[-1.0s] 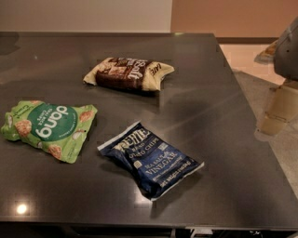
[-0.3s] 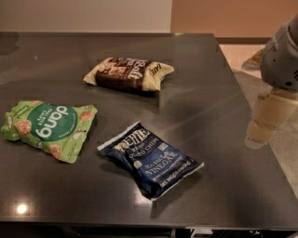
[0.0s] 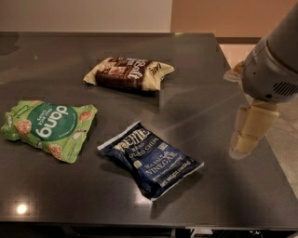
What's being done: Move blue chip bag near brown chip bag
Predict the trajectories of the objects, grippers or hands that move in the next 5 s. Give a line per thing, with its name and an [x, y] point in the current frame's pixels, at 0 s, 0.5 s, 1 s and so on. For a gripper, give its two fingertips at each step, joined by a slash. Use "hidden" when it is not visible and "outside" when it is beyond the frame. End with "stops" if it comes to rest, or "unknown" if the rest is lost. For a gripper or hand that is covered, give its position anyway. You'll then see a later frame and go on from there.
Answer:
blue chip bag: [149, 159] [149, 159] [149, 159] [149, 157] [150, 153] [151, 148] [151, 146] [152, 142] [152, 130] [153, 113] [156, 96]
robot gripper: [237, 155]/[226, 77] [206, 174]/[196, 97] [187, 191]/[175, 114] [175, 198]/[163, 129] [168, 188]/[161, 142] [161, 177]/[159, 155] [158, 172]/[158, 161] [156, 163]/[157, 155] [154, 140]/[155, 133] [153, 112]/[154, 107] [155, 89]/[156, 85]

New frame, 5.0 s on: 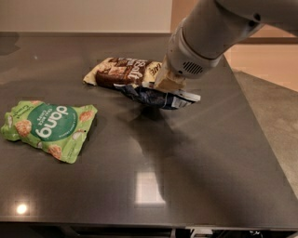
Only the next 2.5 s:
blue chip bag: [156, 96] [163, 85] [168, 78] [161, 86] [153, 101] [147, 112]
robot gripper: [155, 89]/[156, 85] [163, 71]/[164, 67] [169, 59]/[171, 56] [164, 74]/[165, 70] [159, 95]/[163, 77] [157, 111]/[163, 79]

